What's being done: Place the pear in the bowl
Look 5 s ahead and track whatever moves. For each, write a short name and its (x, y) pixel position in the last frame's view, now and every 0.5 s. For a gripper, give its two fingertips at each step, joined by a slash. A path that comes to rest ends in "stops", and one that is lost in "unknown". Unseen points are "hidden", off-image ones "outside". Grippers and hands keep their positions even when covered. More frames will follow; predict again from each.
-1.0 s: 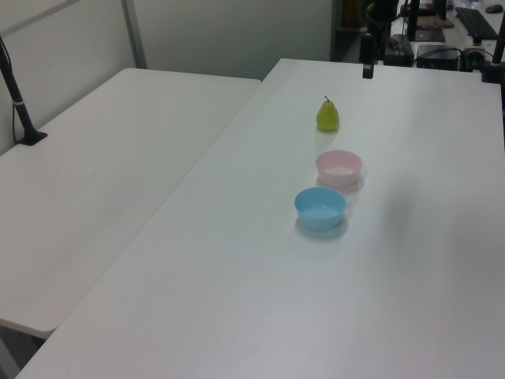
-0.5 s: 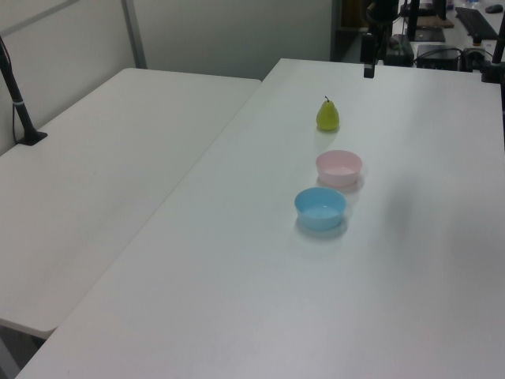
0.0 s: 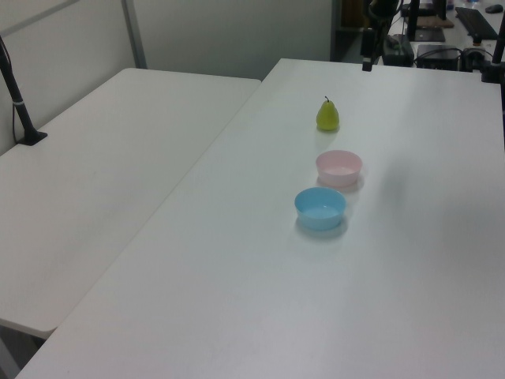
green pear: (327, 117) (327, 117) (327, 117) (327, 117) (329, 114) (335, 103) (341, 107) (334, 130) (335, 153) (338, 162) (339, 164)
gripper: (377, 56)/(368, 71) (360, 68)/(348, 82) (346, 89)/(333, 103) (335, 105)/(322, 119) (331, 108)/(322, 118) (336, 93)/(327, 103) (343, 97)/(336, 108) (335, 120)/(328, 132) (335, 142)/(328, 156) (336, 145)/(328, 162) (354, 108)/(342, 126)

